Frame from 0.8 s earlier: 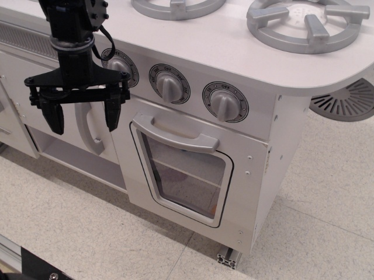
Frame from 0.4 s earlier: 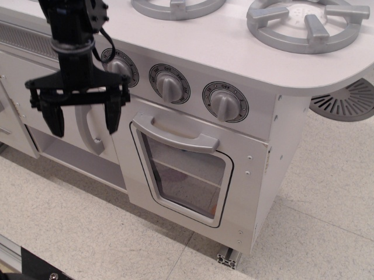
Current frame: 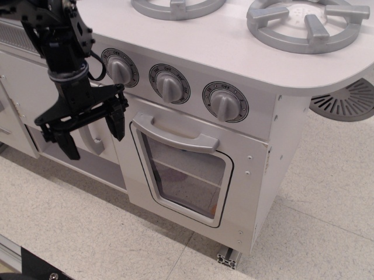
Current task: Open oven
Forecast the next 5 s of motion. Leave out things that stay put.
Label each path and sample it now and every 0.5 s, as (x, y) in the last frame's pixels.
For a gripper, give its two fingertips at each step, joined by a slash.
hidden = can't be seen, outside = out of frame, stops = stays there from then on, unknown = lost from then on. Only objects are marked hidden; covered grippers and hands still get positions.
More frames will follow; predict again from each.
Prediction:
white oven door with window: (186, 172) (186, 172) (186, 172) (186, 173) (182, 179) (178, 184) (175, 188) (175, 188) (175, 188) (172, 196) (190, 228)
black robot gripper: (77, 159)/(120, 141) (102, 161)/(136, 134) (124, 159)/(153, 127) (134, 161)/(161, 129) (111, 163)/(143, 133) (88, 164)/(125, 137) (70, 146)/(114, 127) (62, 111)/(108, 106) (78, 116)/(122, 115) (90, 142)/(133, 142) (75, 185)/(123, 181)

